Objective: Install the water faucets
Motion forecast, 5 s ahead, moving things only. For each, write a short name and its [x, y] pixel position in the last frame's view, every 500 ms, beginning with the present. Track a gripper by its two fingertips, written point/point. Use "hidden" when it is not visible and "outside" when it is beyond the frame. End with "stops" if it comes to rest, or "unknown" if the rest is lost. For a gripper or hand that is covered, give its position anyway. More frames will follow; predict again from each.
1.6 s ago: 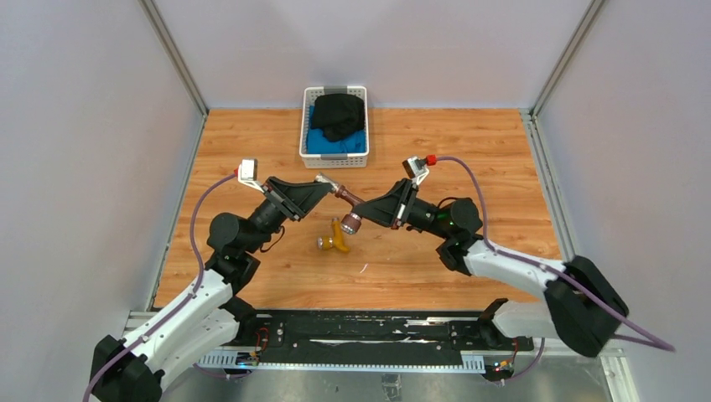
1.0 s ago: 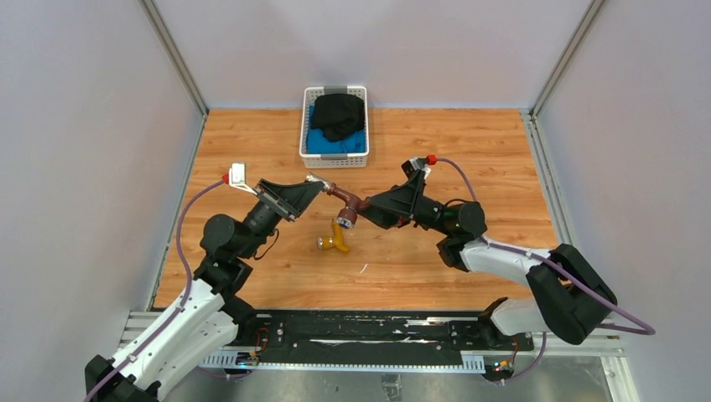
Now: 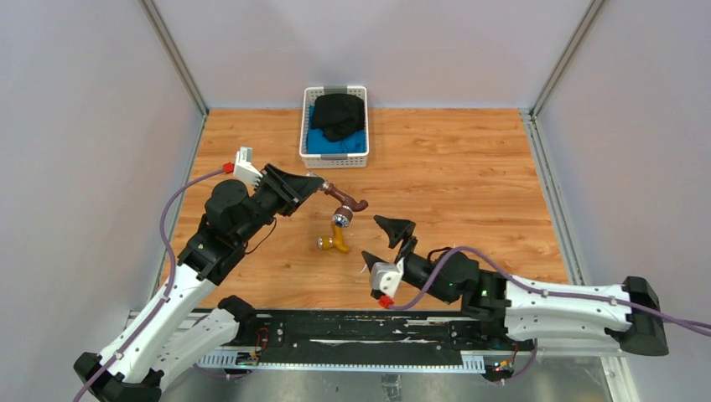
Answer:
brown faucet: [344, 204] [345, 205] [348, 205] [359, 197] [358, 196] [353, 197] [352, 201] [352, 202] [350, 203] [357, 193] [359, 194]
robot's right gripper: [362, 249]/[374, 216] [345, 226]/[356, 201] [343, 211]/[350, 201] [357, 196]/[365, 187] [356, 180]/[353, 185] [396, 170]/[406, 167] [369, 226]/[389, 193] [343, 220]/[359, 198] [341, 213]/[348, 203] [354, 199]/[355, 197] [351, 195]/[346, 201]

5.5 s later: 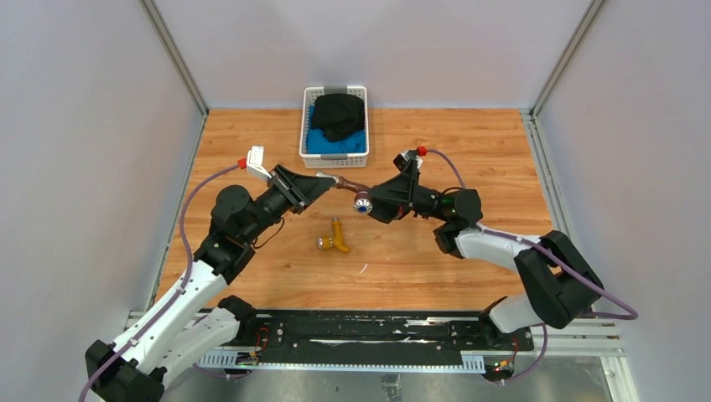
robot's right gripper: [368, 191]/[356, 204] [365, 193]/[355, 206] [355, 195]/[350, 207] [385, 196]/[392, 184] [366, 221]/[381, 195] [353, 208]/[358, 201] [353, 204]/[354, 203] [359, 196]/[351, 208] [388, 225]/[402, 206] [354, 235]/[373, 203] [346, 212]/[357, 197]

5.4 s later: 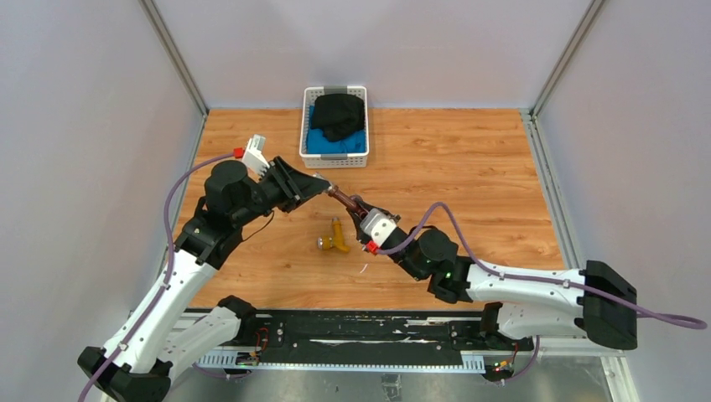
brown faucet: [353, 205] [350, 202] [351, 201] [364, 205] [376, 205] [371, 214] [369, 218] [369, 219] [361, 210] [335, 186] [338, 189]
silver metal pipe fitting: [324, 185] [326, 177] [327, 174] [334, 182] [348, 212] [347, 236] [345, 248] [344, 252] [342, 245] [334, 223] [346, 221]
robot's left gripper: [324, 186]/[327, 182] [329, 185]/[331, 182] [324, 184]/[324, 184] [310, 184]/[317, 189] [330, 199]/[340, 190] [331, 202]/[344, 206] [346, 219]/[355, 235] [354, 229]/[358, 244] [360, 231]/[362, 235] [334, 203]/[339, 202] [326, 195]/[331, 192]
robot's right gripper: [348, 205]/[354, 198] [355, 199]/[358, 195] [349, 201]/[347, 203] [368, 198]/[368, 198] [381, 200]/[384, 195] [370, 212]/[372, 207] [364, 217]/[364, 212] [364, 218]/[362, 213] [363, 219]/[361, 207] [387, 209]/[404, 197] [350, 215]/[373, 204]

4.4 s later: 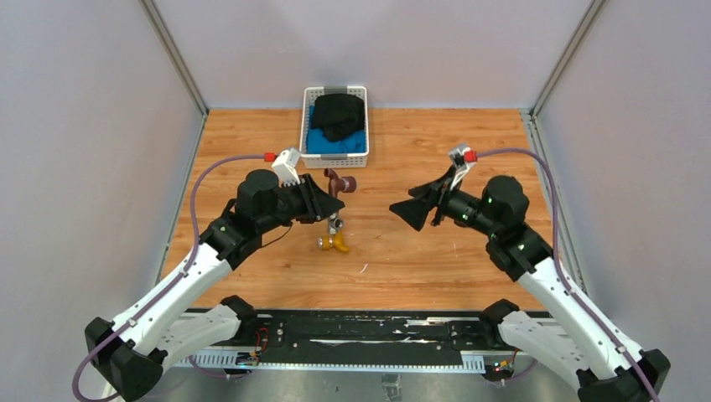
brown faucet: [338, 187] [335, 189] [359, 196] [393, 191] [409, 189] stops
silver metal pipe fitting: [334, 224] [344, 221] [367, 222] [393, 213] [403, 208] hidden [403, 208] [403, 208] hidden [403, 208] [403, 208]
yellow faucet: [334, 238] [334, 238] [334, 238] [334, 238] [334, 238] [335, 238] [342, 245] [388, 254] [422, 251] [430, 247] [430, 247]
robot's left gripper: [337, 203]/[343, 202] [326, 197]/[331, 193] [363, 208]/[366, 204] [375, 206]/[378, 189] [353, 198]/[365, 184] [267, 211]/[293, 193] [253, 230]/[282, 213] [269, 228]/[299, 216] [282, 225]/[311, 214] [291, 221]/[319, 211] [295, 221]/[323, 213]
robot's right gripper: [389, 205]/[406, 191] [346, 219]/[367, 205] [419, 200]/[447, 204] [426, 211]/[454, 214] [412, 216]/[438, 215] [336, 227]/[362, 220] [337, 229]/[341, 229] [384, 237]/[389, 233] [414, 239]/[423, 231] [428, 219]/[456, 225] [440, 225]/[455, 252]

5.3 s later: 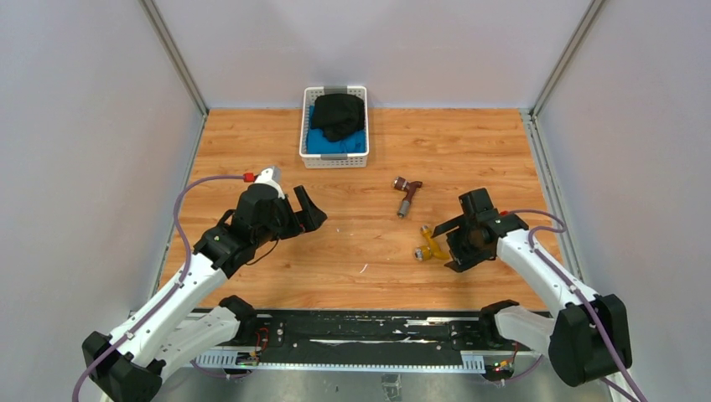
yellow faucet: [430, 247] [426, 242] [421, 238] [411, 223] [403, 211] [403, 214] [399, 223] [399, 232] [399, 234] [399, 235] [425, 233]
robot's left gripper: [296, 222]/[324, 214] [299, 221]/[327, 213] [313, 219]/[339, 212] [359, 215]/[379, 217] [374, 212]/[388, 215] [388, 215]/[390, 216] [382, 220]/[385, 223] [382, 227]/[384, 233] [383, 228]/[384, 233] [382, 227]/[384, 233] [378, 220]/[383, 234]
robot's right gripper: [435, 238]/[447, 263] [427, 245]/[436, 260] [421, 239]/[428, 246] [413, 212]/[420, 211] [401, 215]/[407, 212] [400, 217]/[405, 214] [404, 216]/[415, 207] [404, 229]/[402, 217] [389, 239]/[385, 231] [383, 235]/[381, 231] [382, 230]/[381, 227]

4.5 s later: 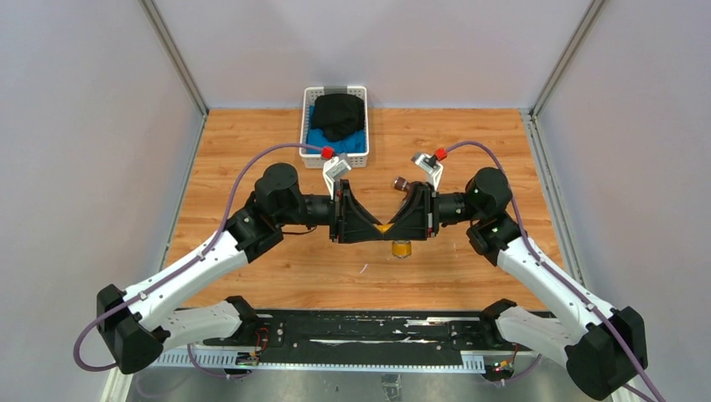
brown faucet: [409, 189] [409, 189] [409, 189] hidden hidden hidden hidden hidden [320, 131] [307, 137] [304, 141]
silver metal pipe fitting: [403, 208] [403, 208] [403, 208] [403, 208] [403, 208] [403, 208] [383, 193] [357, 172] [335, 161] [323, 168] [321, 172]
yellow faucet: [399, 235] [428, 232] [457, 230] [480, 232] [477, 239] [470, 242] [463, 229] [455, 212] [435, 203] [388, 209] [354, 214]
robot's left gripper: [382, 228]/[383, 233] [376, 216]/[383, 232] [371, 204]/[395, 215] [387, 187]/[413, 198] [389, 201]/[408, 211] [394, 207]/[403, 212] [398, 208]/[403, 211] [360, 157]/[365, 155] [333, 155]/[335, 151] [322, 163]/[323, 159] [325, 166]/[326, 162]
robot's right gripper: [383, 234]/[382, 231] [382, 226]/[383, 223] [448, 214]/[454, 215] [480, 220]/[487, 222] [475, 229]/[483, 231] [467, 234]/[474, 236] [463, 230]/[470, 232] [469, 209]/[477, 207] [423, 194]/[431, 188] [360, 210]/[364, 206] [342, 212]/[345, 209]

